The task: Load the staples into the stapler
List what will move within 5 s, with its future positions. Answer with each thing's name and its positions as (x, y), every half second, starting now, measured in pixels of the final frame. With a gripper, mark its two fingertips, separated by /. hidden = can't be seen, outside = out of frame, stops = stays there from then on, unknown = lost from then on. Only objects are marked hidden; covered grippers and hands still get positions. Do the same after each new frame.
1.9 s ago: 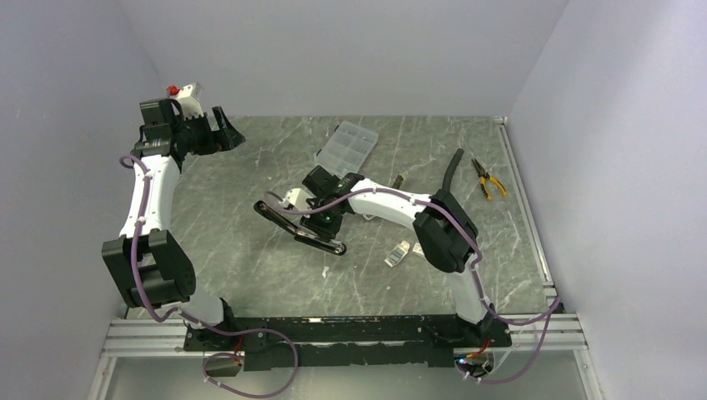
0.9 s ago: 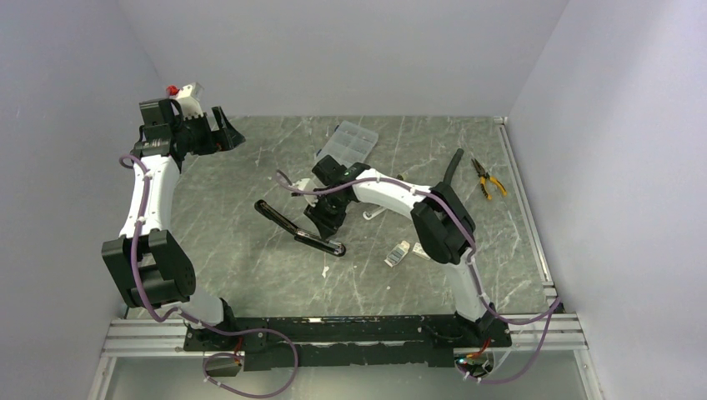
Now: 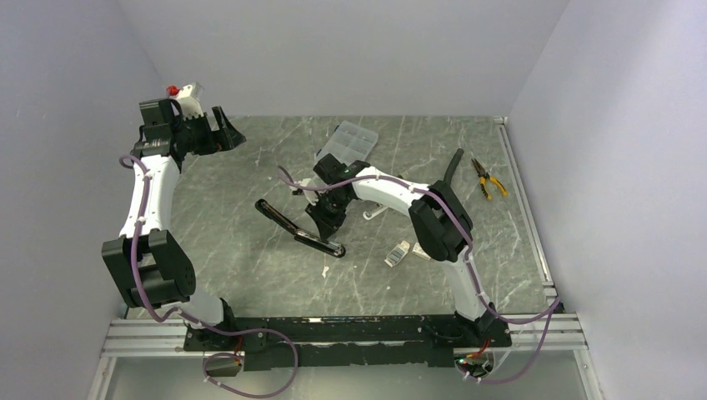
small beige and white stapler: (386, 200) (386, 200) (386, 200) (386, 200) (386, 202) (389, 209) (391, 215) (393, 216) stops
robot's right gripper: (323, 239)/(324, 237) (328, 226)/(329, 223) (369, 189)/(371, 186) (380, 192)/(381, 189) (383, 199)/(385, 196) (384, 210)/(385, 207) (383, 215)/(385, 212) (390, 210)/(391, 207) (395, 214)/(396, 212) (396, 214)/(398, 211) (394, 201)/(396, 198)

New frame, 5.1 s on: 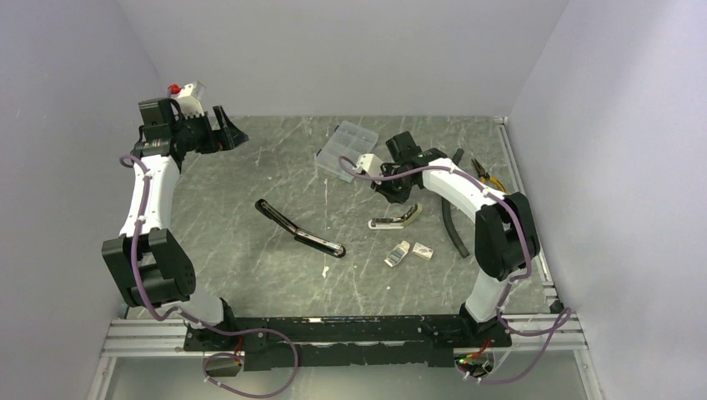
robot's right gripper: (390, 201)/(391, 197) (380, 210)/(380, 206) (377, 223)/(377, 220) (378, 225)/(378, 222) (381, 222)/(381, 218) (379, 217)/(379, 214) (379, 220)/(379, 217) stops

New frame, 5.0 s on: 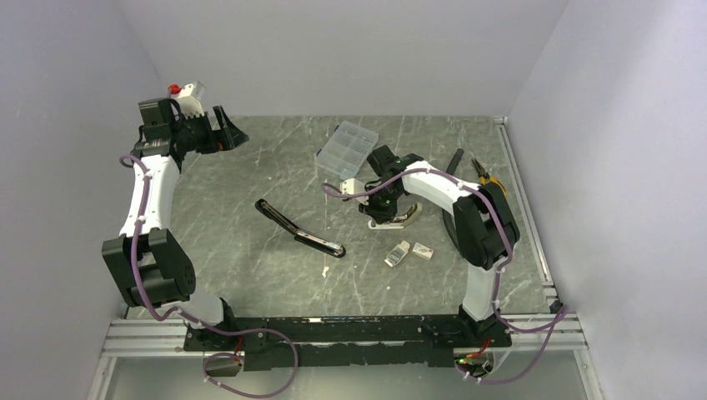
robot's left gripper: (224, 140)/(247, 137) (224, 140)/(247, 137) (224, 140)/(247, 137) (224, 140)/(247, 137) (230, 145)/(252, 143) (237, 145)/(258, 145) (271, 151)/(291, 158) (310, 168)/(324, 179) (331, 191)/(341, 202) (334, 191)/(344, 200) (357, 188)/(367, 183)
robot's right gripper: (379, 223)/(379, 219) (379, 224)/(379, 219) (378, 223)/(379, 218) (377, 218)/(378, 213) (376, 223)/(379, 218) (380, 226)/(382, 222) (378, 225)/(380, 221) (378, 223)/(380, 221) (376, 221)/(377, 220) (378, 211)/(378, 210) (376, 198)/(377, 197)

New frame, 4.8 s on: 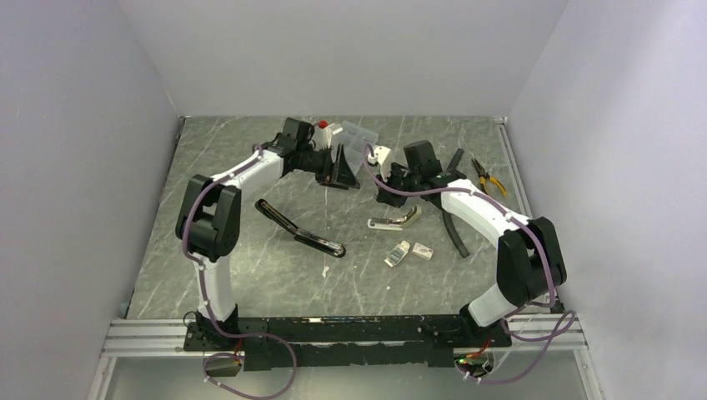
silver staple strip: (374, 199) (373, 198) (372, 198) (372, 198) (372, 200) (372, 205) (375, 209) (375, 212) (374, 214) (374, 214) (370, 210)
robot's left gripper: (349, 188)/(360, 186) (364, 197)/(374, 191) (369, 195)/(375, 192) (372, 195)/(374, 193) (372, 194)/(373, 193) (368, 204)/(368, 205) (373, 205)/(373, 207) (373, 209)/(373, 211) stops
robot's right gripper: (377, 199)/(377, 198) (376, 198)/(376, 197) (375, 199)/(376, 198) (375, 199)/(376, 198) (369, 209)/(378, 194) (375, 205)/(380, 193) (371, 218)/(373, 208) (372, 213)/(373, 206) (373, 215)/(373, 211) stops

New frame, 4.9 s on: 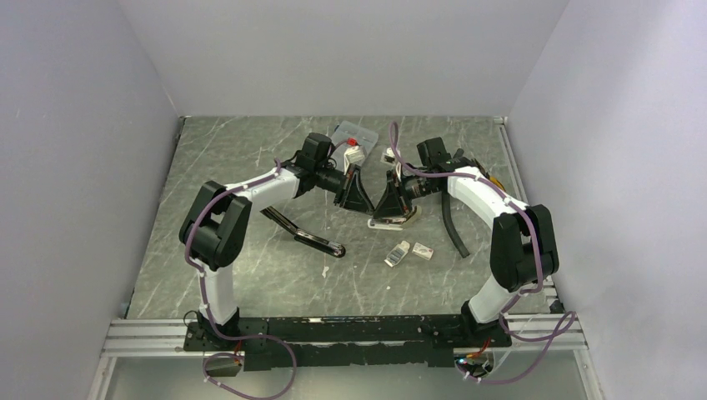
silver staple strip: (374, 214) (355, 196) (336, 179) (329, 169) (323, 158) stops
robot's left gripper: (374, 211)/(373, 212) (368, 201)/(368, 207) (334, 173)/(337, 178) (328, 156)/(332, 162) (315, 154)/(323, 156) stops

